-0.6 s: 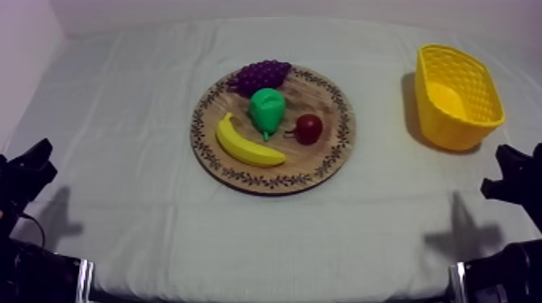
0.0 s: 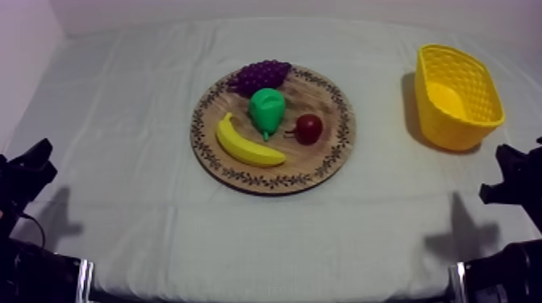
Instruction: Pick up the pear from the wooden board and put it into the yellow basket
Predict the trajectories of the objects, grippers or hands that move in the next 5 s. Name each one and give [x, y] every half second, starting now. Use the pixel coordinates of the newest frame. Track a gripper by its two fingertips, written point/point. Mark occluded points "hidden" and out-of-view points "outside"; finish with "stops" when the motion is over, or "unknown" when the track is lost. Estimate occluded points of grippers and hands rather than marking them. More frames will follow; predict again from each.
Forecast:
robot's right gripper: [494, 147]/[494, 147] [500, 140]/[500, 140] [532, 76]/[533, 76] outside outside outside [306, 30]/[309, 30] [251, 55]/[306, 54] [240, 93]/[290, 88] [242, 116]/[288, 110] [249, 116]/[281, 110]

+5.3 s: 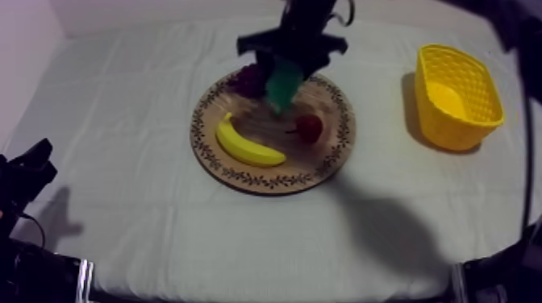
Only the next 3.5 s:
green toy pear: [284, 83] [390, 0] [478, 28] [454, 105] [458, 98] [456, 96] [451, 96] [451, 96]
robot's right gripper: [261, 86]/[296, 82] outside [446, 25]/[477, 38] [447, 52]/[490, 72] [487, 21]/[526, 43] [529, 32]/[538, 36] [498, 127]/[498, 127] [494, 148]/[495, 148]

